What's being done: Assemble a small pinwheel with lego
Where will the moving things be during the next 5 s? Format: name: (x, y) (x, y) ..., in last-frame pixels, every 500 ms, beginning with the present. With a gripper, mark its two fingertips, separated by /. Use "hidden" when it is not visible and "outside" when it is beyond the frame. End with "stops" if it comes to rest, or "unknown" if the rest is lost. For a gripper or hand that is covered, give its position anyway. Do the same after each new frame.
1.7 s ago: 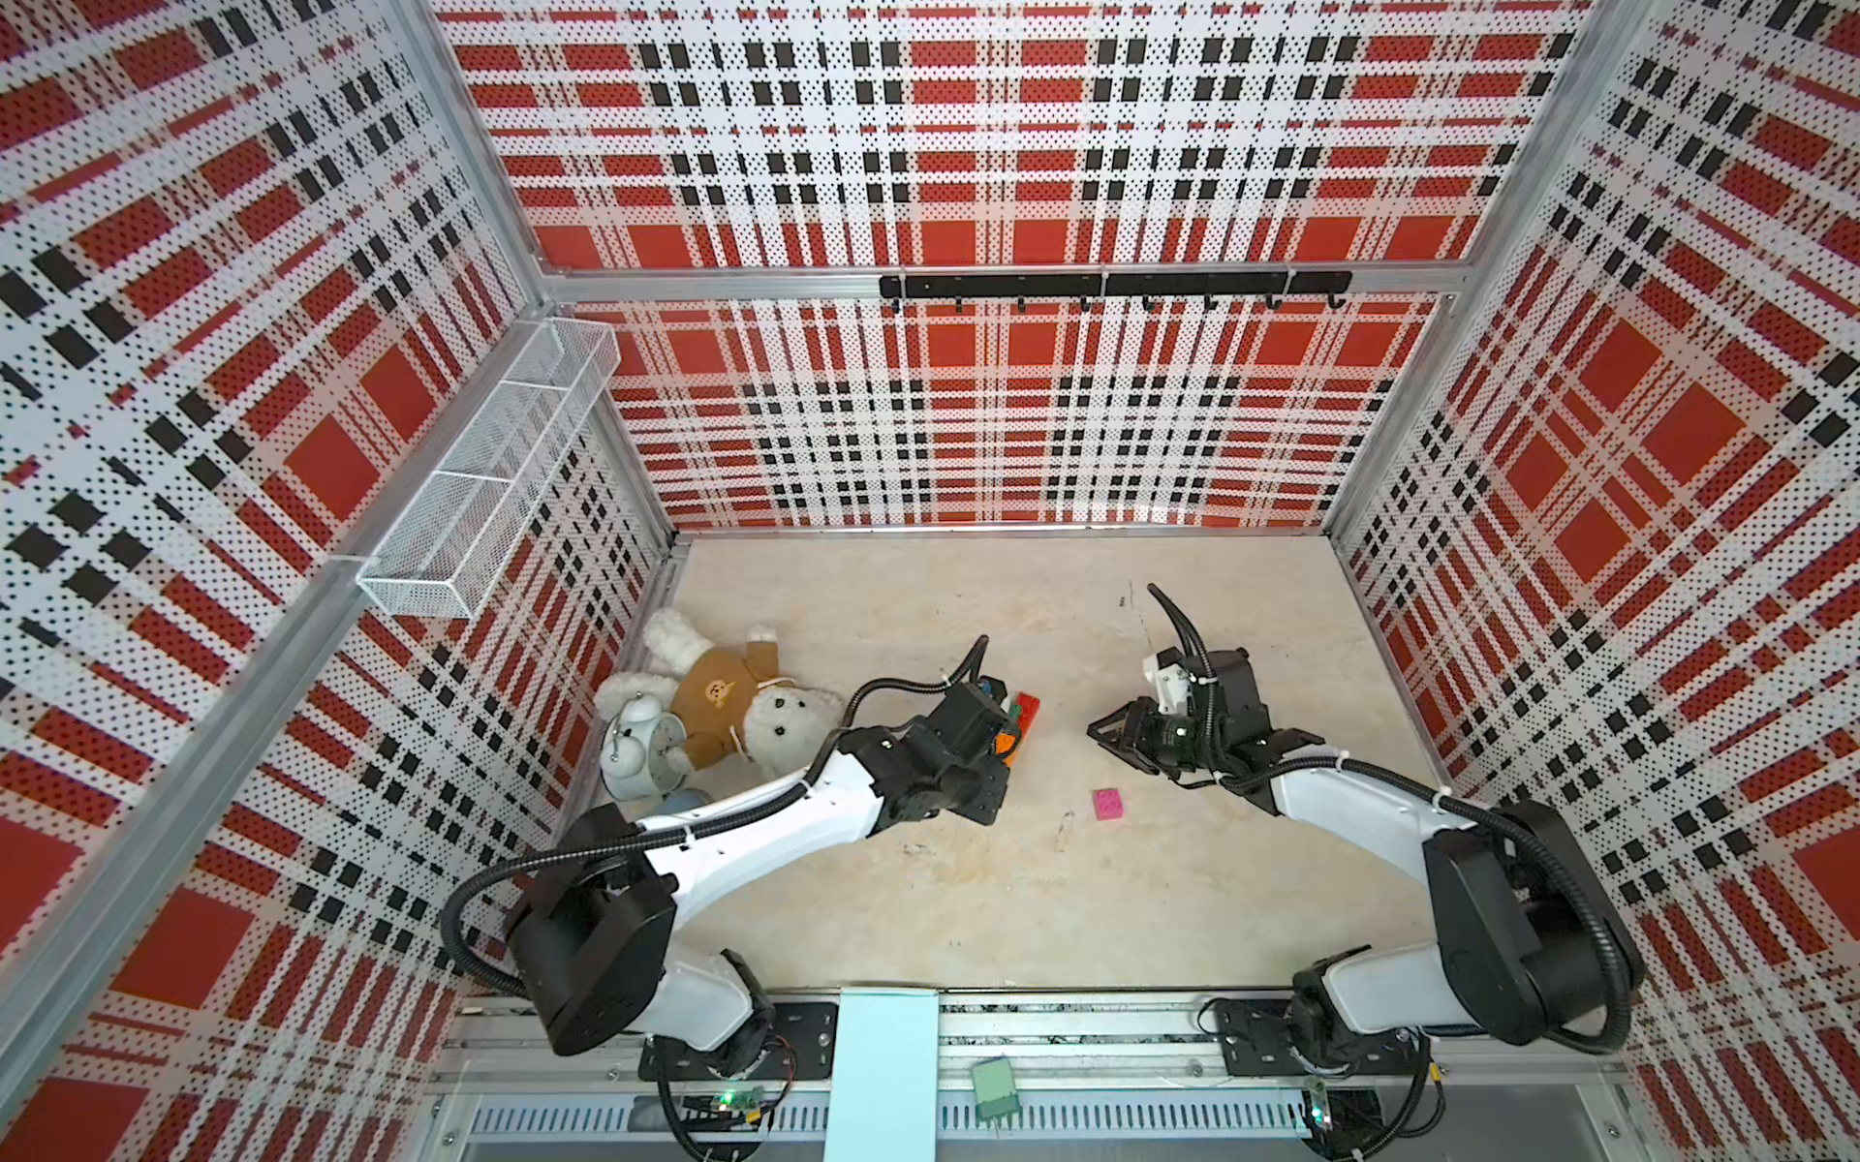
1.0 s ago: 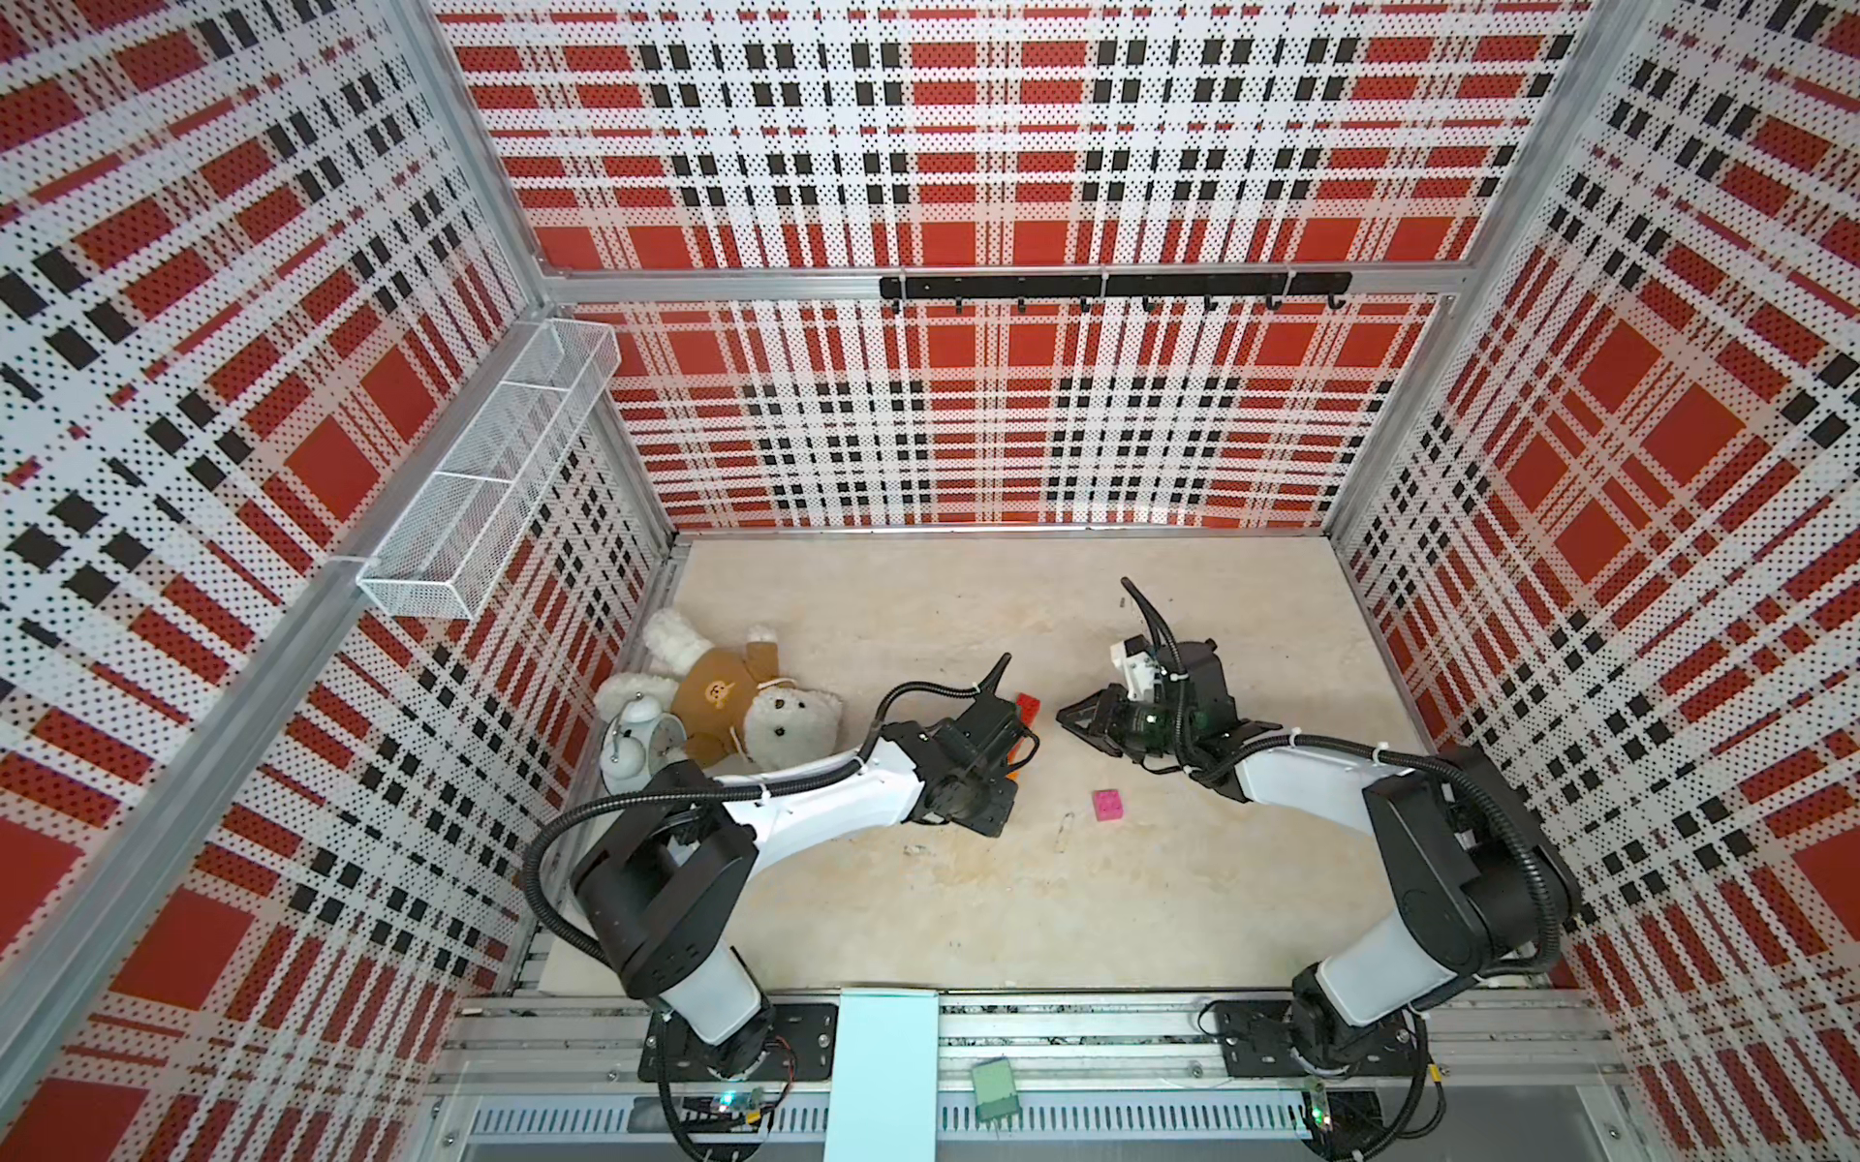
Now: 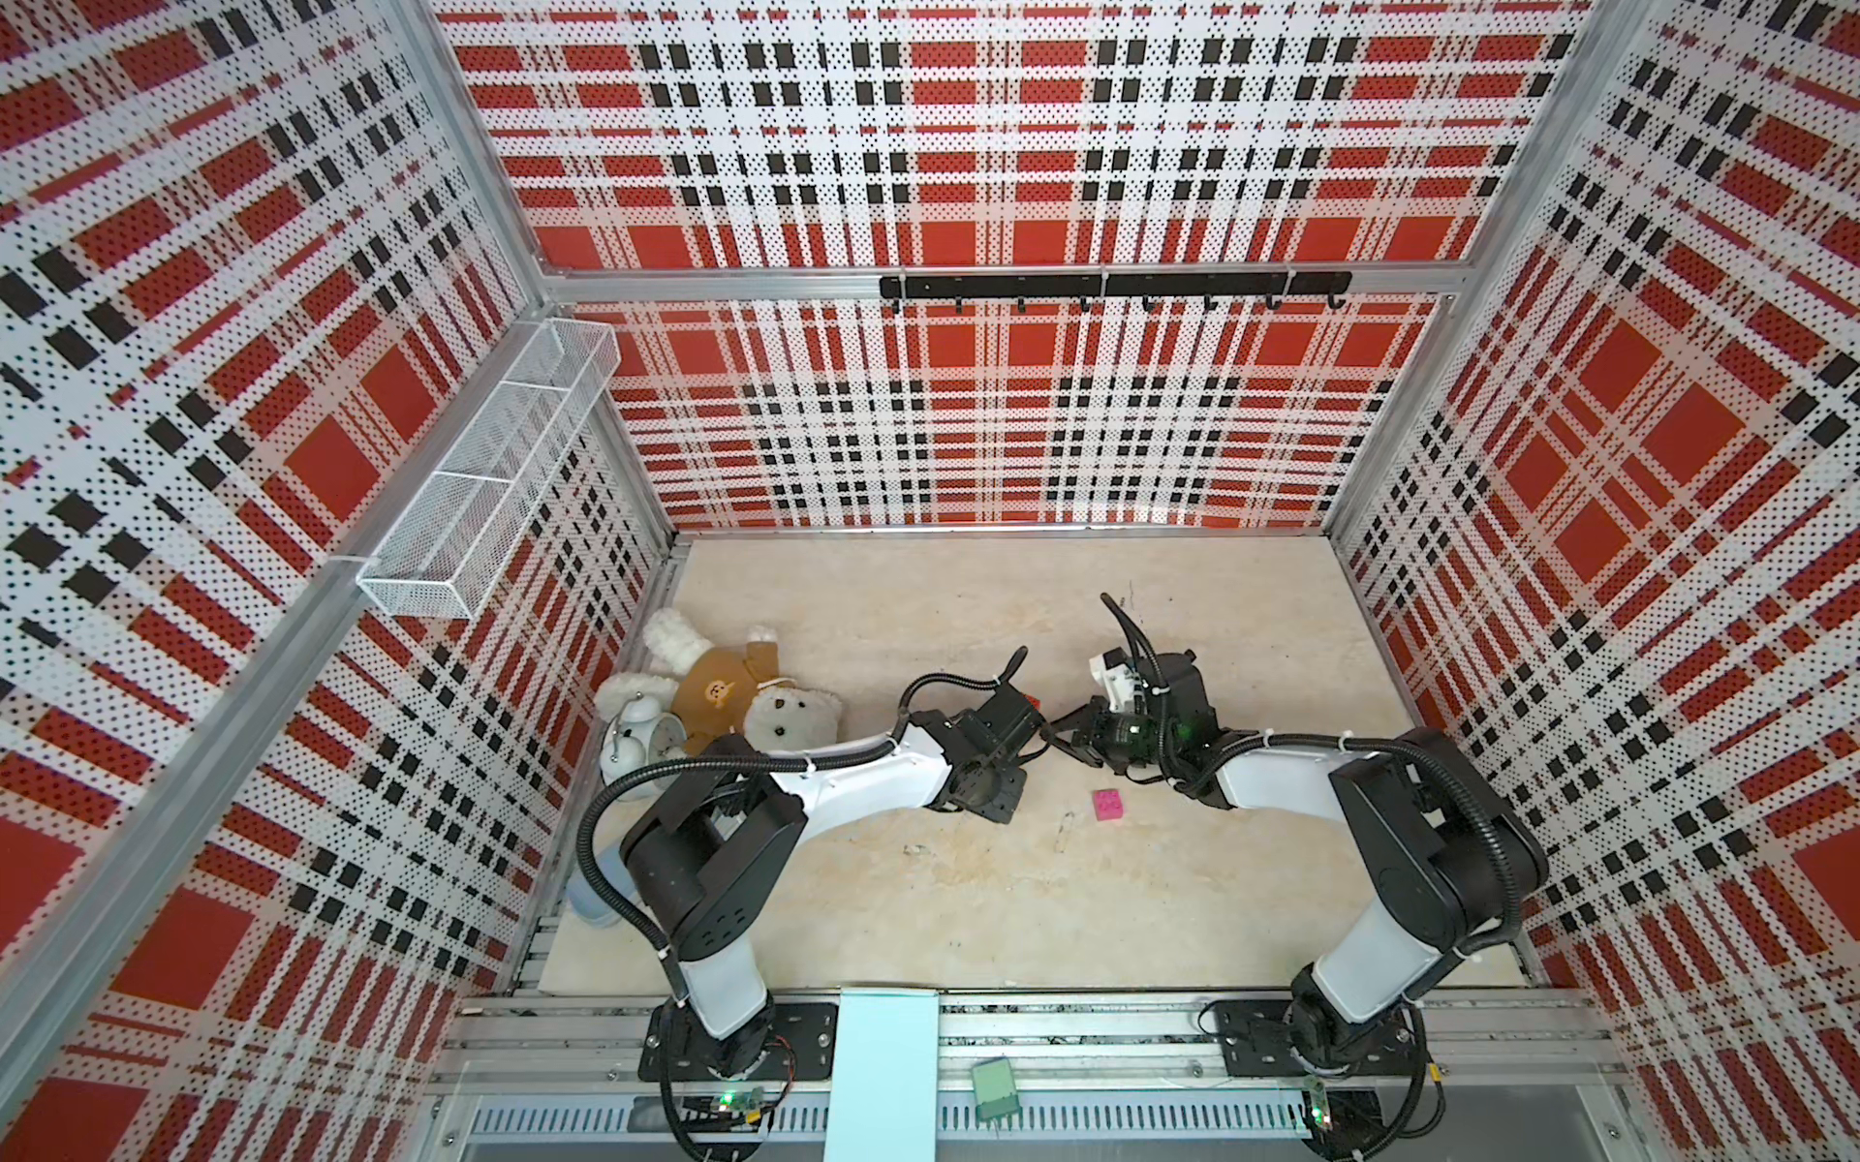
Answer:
robot's left gripper: (980, 788)/(1003, 798) (982, 783)/(1005, 793) (980, 781)/(1003, 792) (976, 782)/(998, 793) (982, 782)/(1004, 793) (982, 783)/(1005, 793) (985, 779)/(1007, 790) (983, 777)/(1010, 790) (978, 772)/(1020, 791) (946, 752)/(1016, 774) (914, 736)/(982, 737)
robot's right gripper: (1040, 732)/(1041, 733) (1024, 745)/(1024, 745) (1013, 747)/(1013, 748) stops

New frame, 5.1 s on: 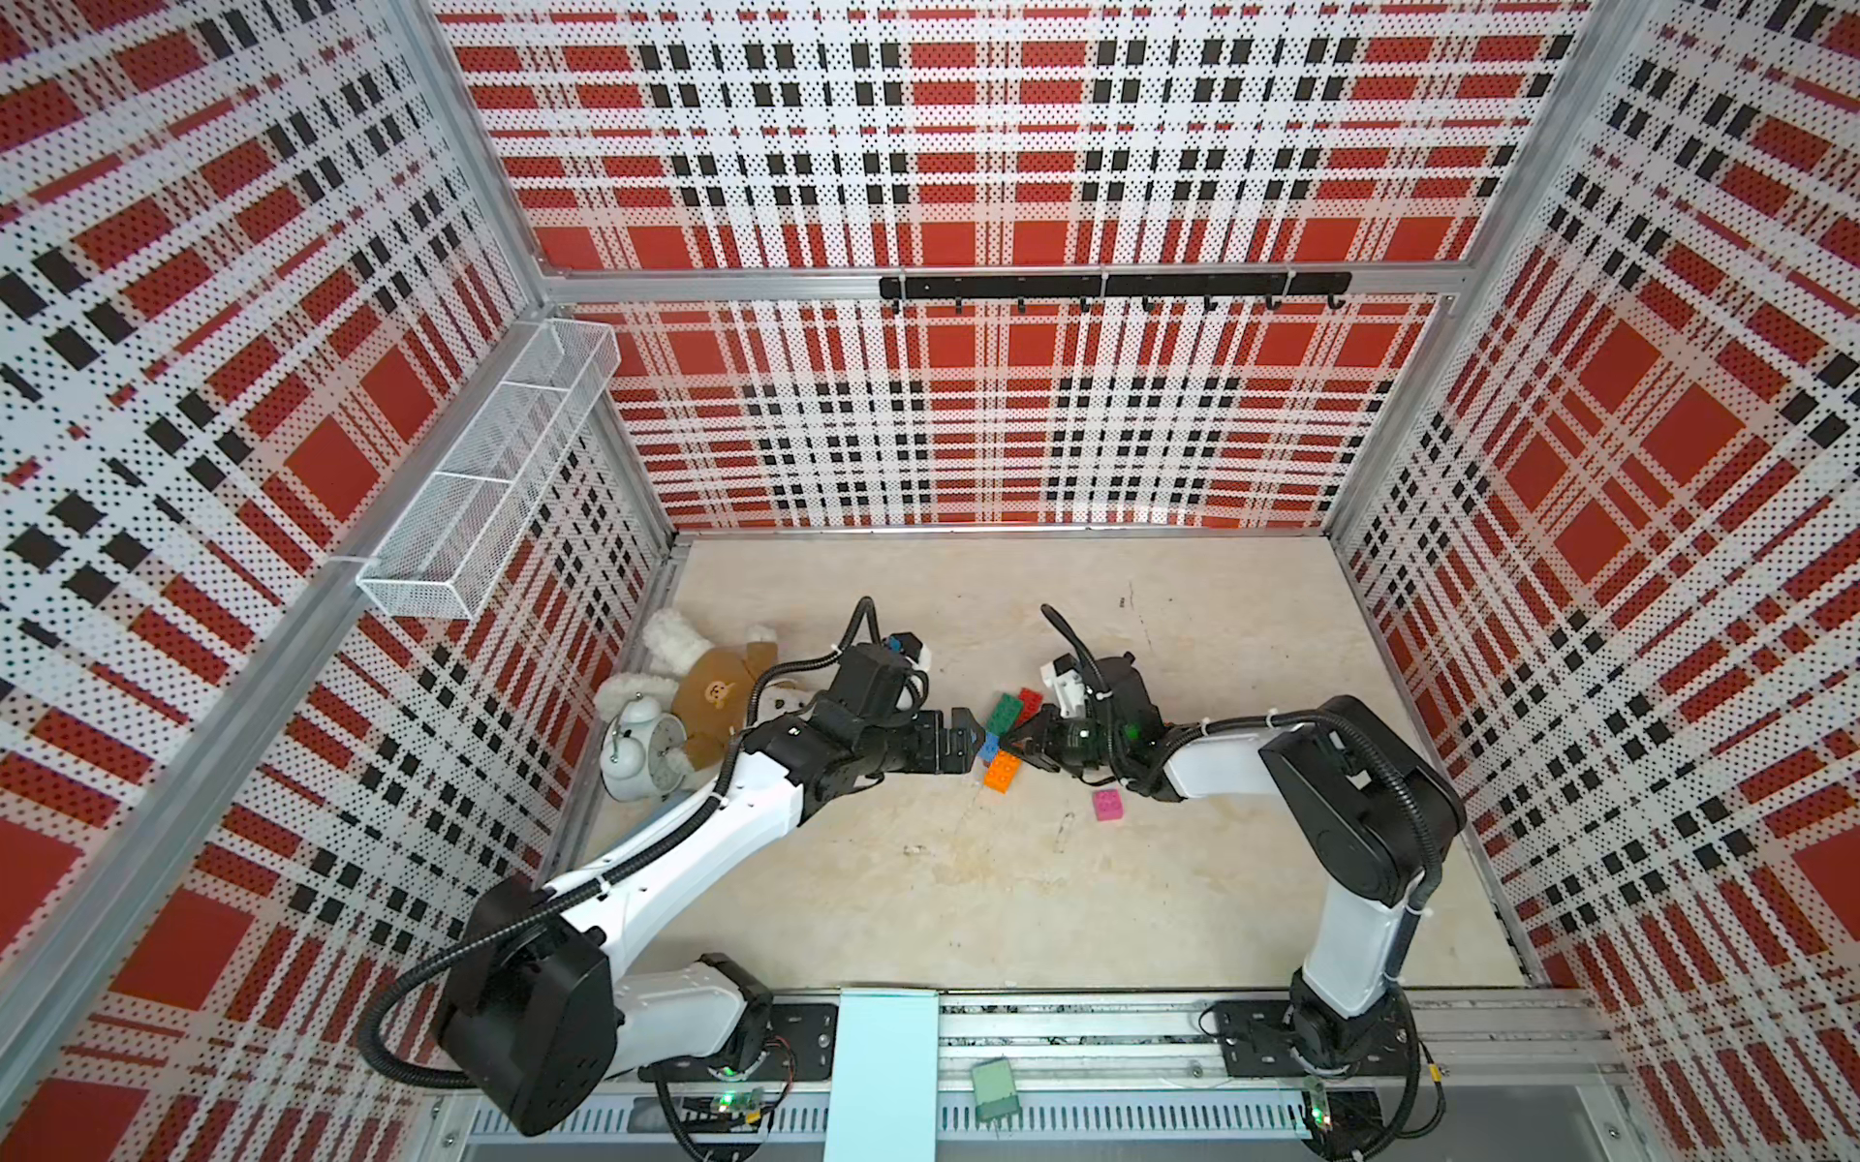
robot's left gripper: (916, 736)/(983, 736) (896, 748)/(961, 742) (886, 775)/(950, 765) (890, 774)/(954, 764) (890, 772)/(954, 763) (891, 764)/(956, 757) (958, 799)/(1024, 807) (995, 794)/(1061, 805) (1047, 781)/(1108, 796) (1076, 748)/(1123, 783) (1088, 744)/(1120, 777)
robot's right gripper: (1002, 740)/(1002, 740) (994, 690)/(1004, 696) (1006, 655)/(1013, 656) (1009, 687)/(1013, 688) (1049, 757)/(1051, 758) (1041, 751)/(1051, 753) (1110, 695)/(1157, 712) (1104, 716)/(1149, 733) (1093, 730)/(1134, 755) (1191, 676)/(1241, 718) (1193, 700)/(1242, 742)

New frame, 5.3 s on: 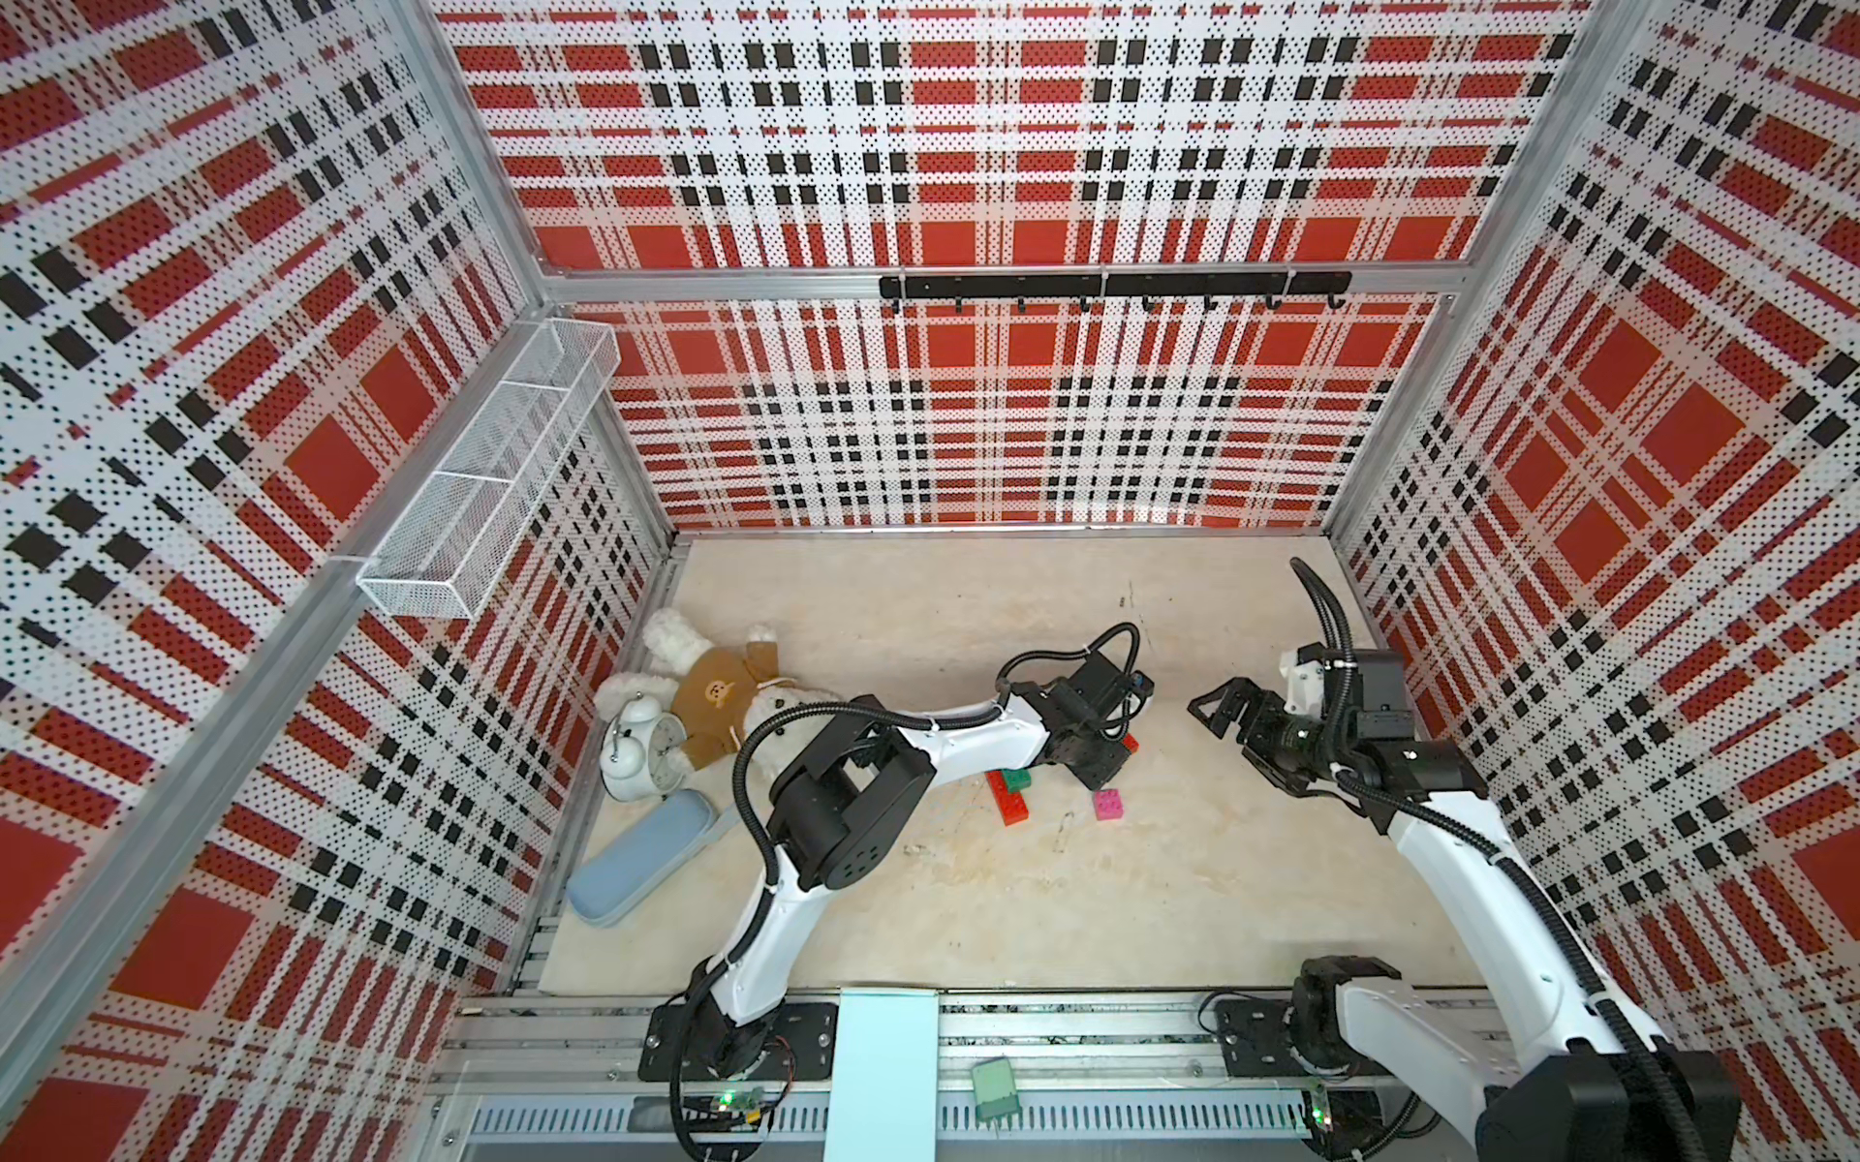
red lego brick: (1119, 747) (1123, 747) (1127, 749) (1128, 749) (1128, 749) hidden (1049, 752) hidden hidden hidden hidden
robot's left gripper: (1097, 747)/(1119, 770) (1106, 745)/(1123, 763) (1106, 746)/(1126, 767) (1108, 744)/(1132, 768) (1107, 745)/(1129, 767) (1107, 752)/(1125, 771) (1005, 774)/(1029, 789) (944, 832)/(968, 844) (981, 812)/(1004, 826) (961, 784)/(985, 797) (957, 780)/(979, 793)
robot's right gripper: (1193, 705)/(1243, 748) (1197, 713)/(1249, 754) (1197, 712)/(1248, 754) (1195, 716)/(1246, 757) (1195, 716)/(1246, 757) (1195, 712)/(1245, 753) (1158, 708)/(1208, 743) (1136, 708)/(1184, 741) (1136, 709)/(1184, 742) (1094, 729)/(1110, 738) (1053, 726)/(1055, 728)

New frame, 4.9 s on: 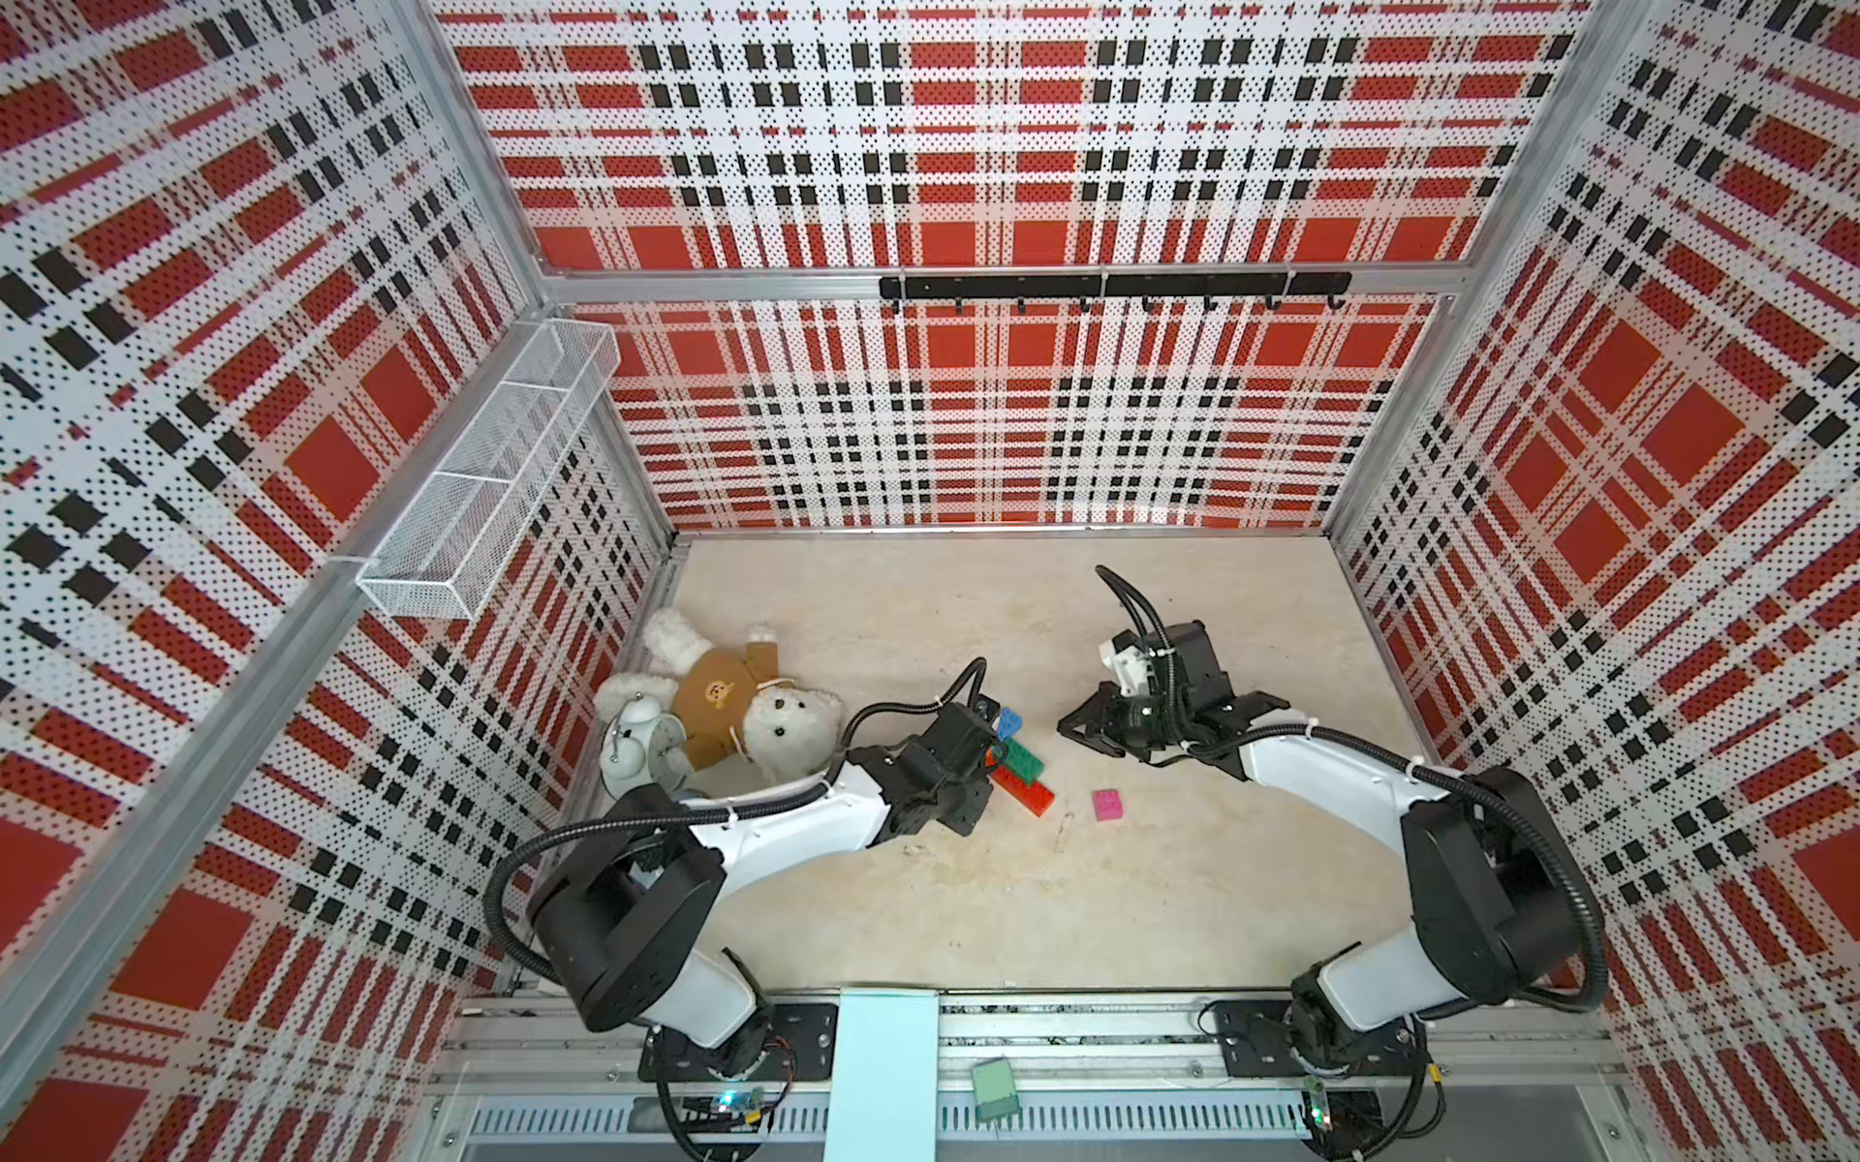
robot's left gripper: (955, 780)/(978, 793) (973, 786)/(995, 801) (981, 794)/(1004, 809) (1038, 865)/(1058, 888) (1046, 873)/(1073, 906) (1043, 884)/(1063, 909) (1042, 869)/(1063, 890) (992, 837)/(1016, 852) (990, 808)/(1014, 820) stops
robot's right gripper: (1058, 726)/(1061, 728) (1034, 736)/(1036, 736) (1039, 737)/(1040, 738) (1104, 710)/(1105, 710) (1119, 725)/(1129, 732) (1118, 726)/(1135, 738) (1116, 721)/(1132, 732) (1079, 725)/(1088, 729) (1058, 732)/(1063, 734) (1043, 740)/(1046, 742) (1031, 752)/(1034, 754)

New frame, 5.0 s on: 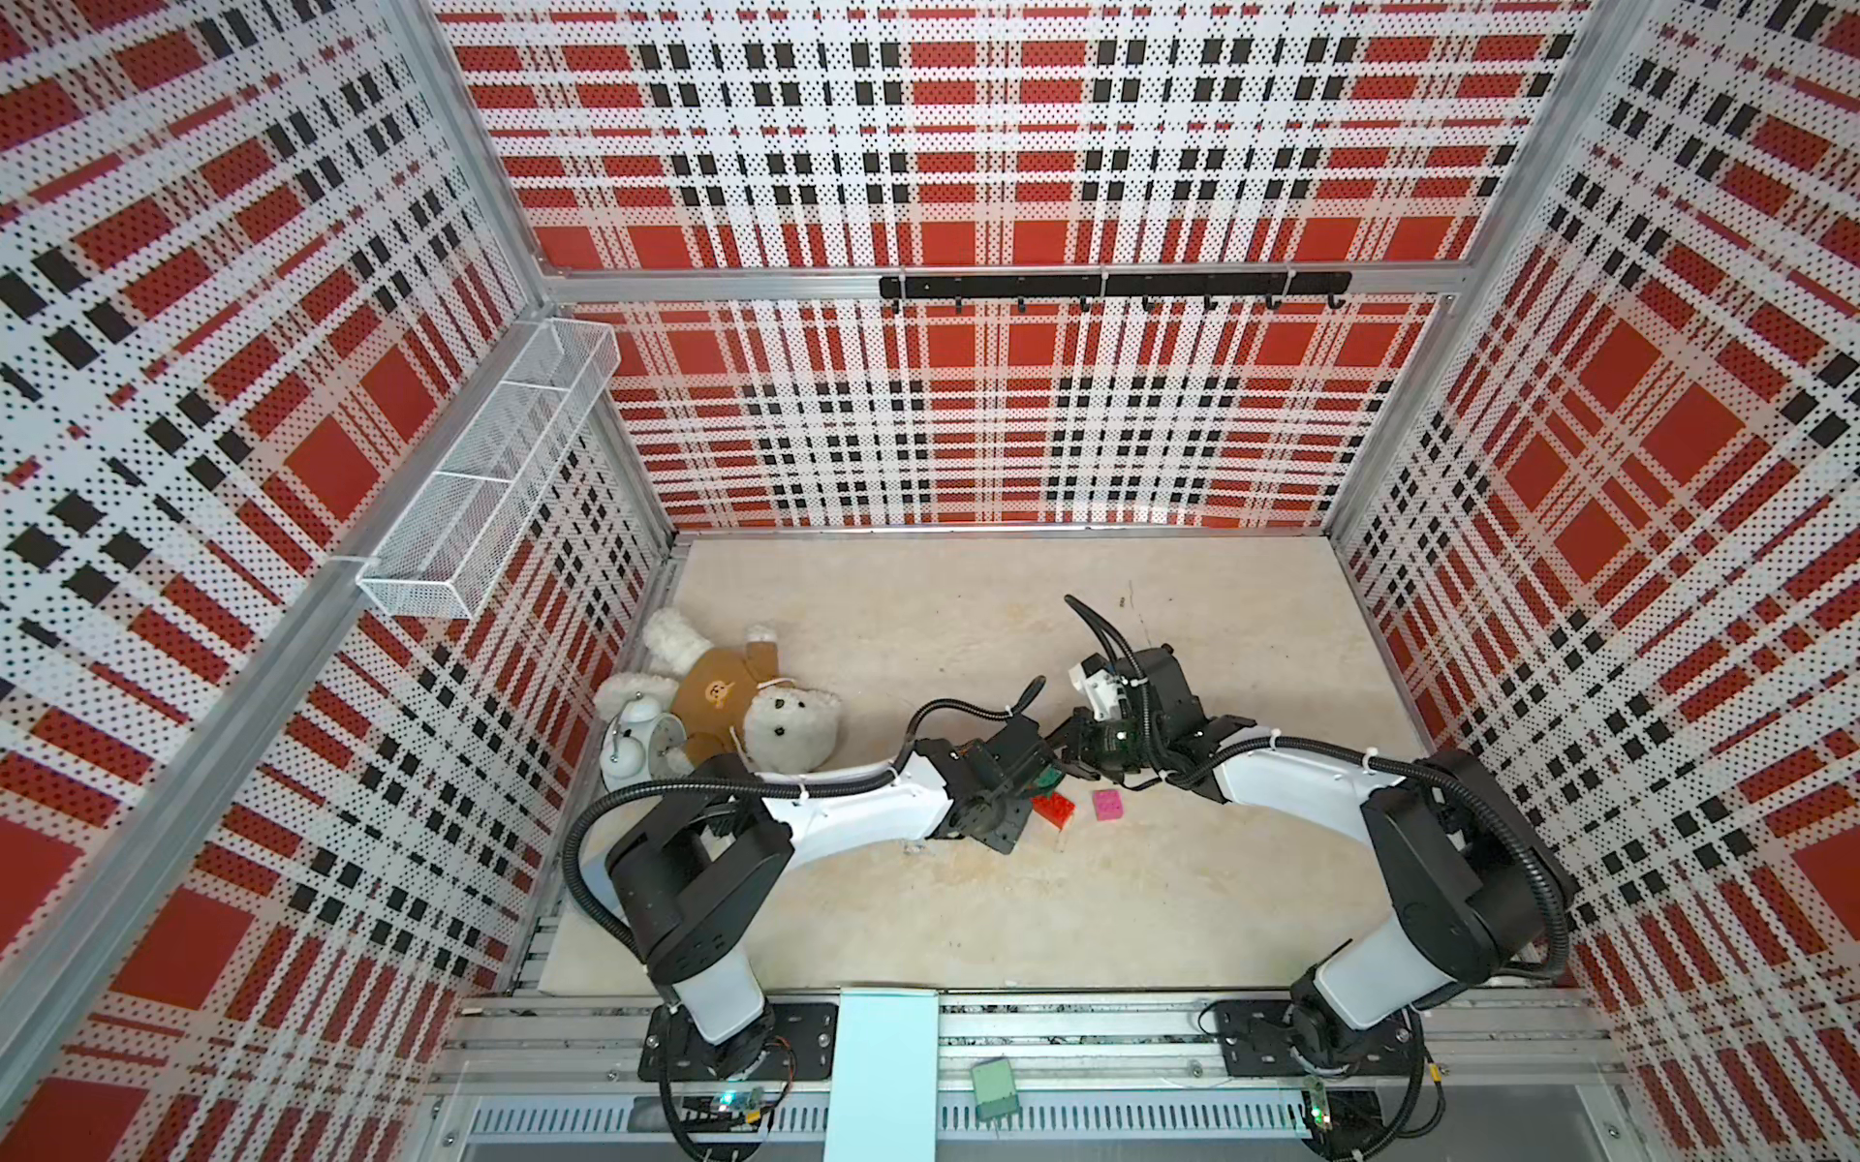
robot's left gripper: (982, 807)/(1006, 820) (982, 801)/(1005, 814) (980, 801)/(1002, 814) (979, 800)/(1001, 812) (975, 797)/(997, 810) (971, 793)/(999, 807) (951, 783)/(1017, 819) (902, 762)/(972, 778) (905, 754)/(968, 761) stops
robot's right gripper: (1031, 752)/(1034, 754) (1039, 773)/(1040, 773) (1028, 762)/(1029, 762) (1018, 768)/(1019, 768) (1012, 765)/(1012, 766) (1008, 762)/(1009, 762) (1012, 757)/(1016, 759) (1093, 756)/(1141, 763) (1097, 797)/(1139, 799) (1095, 803)/(1123, 803) (1098, 805)/(1121, 805)

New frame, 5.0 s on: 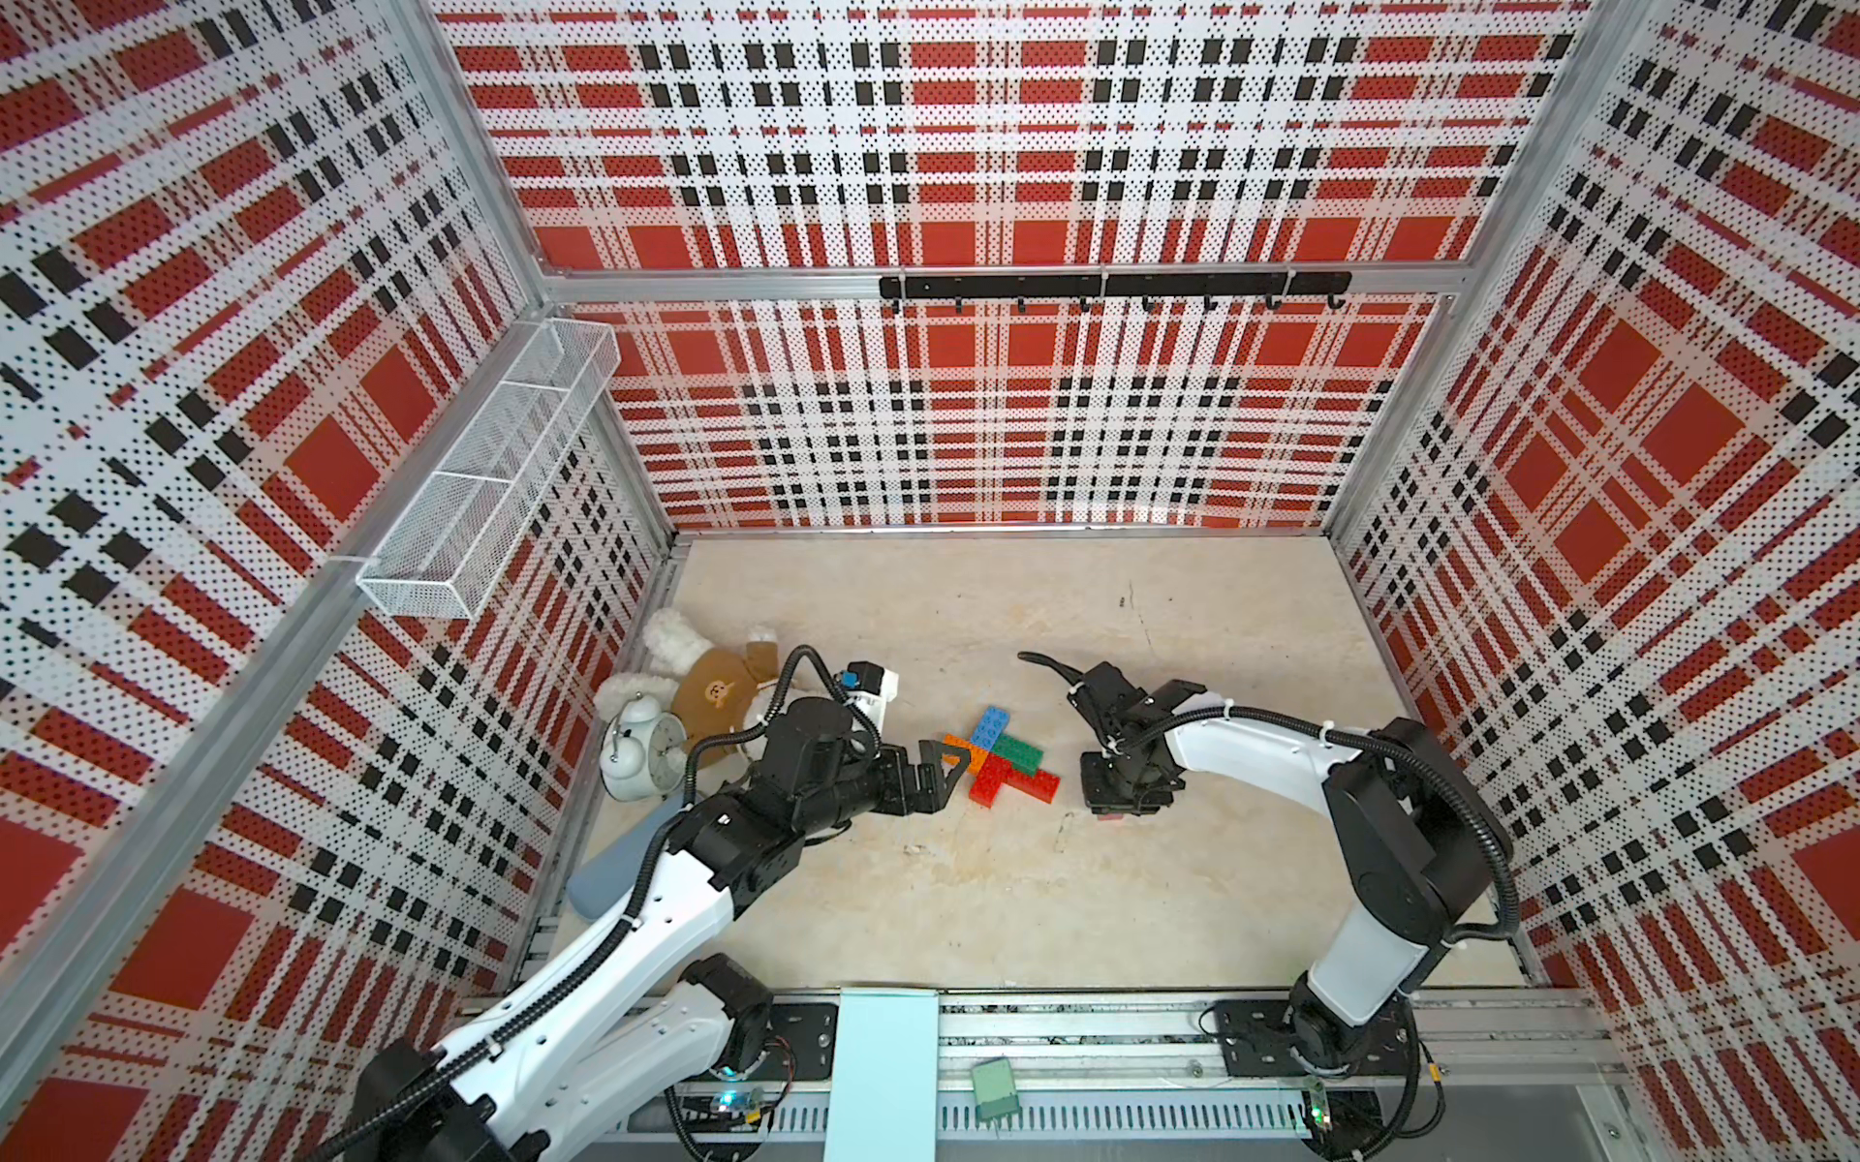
multicolored lego assembly: (1000, 755) (1000, 755) (1000, 755) (1000, 755) (1000, 755) (1000, 755) (1000, 755) (1000, 755) (1000, 757) (1000, 761) (1066, 759)
red lego brick: (988, 781) (988, 781) (988, 781) (988, 781) (988, 781) (988, 781) (988, 781) (988, 781) (984, 781) (980, 781) (1035, 770)
robot's left gripper: (907, 752)/(968, 756) (869, 764)/(935, 759) (837, 772)/(902, 756) (789, 795)/(859, 763) stops
robot's right gripper: (1097, 805)/(1122, 805) (1056, 750)/(1077, 746) (993, 736)/(1009, 723) (983, 742)/(994, 727) (984, 749)/(995, 733) (985, 754)/(996, 738) (985, 756)/(996, 741) (984, 759)/(996, 743) (982, 761)/(993, 745) (984, 757)/(998, 742) (1048, 746)/(1068, 739)

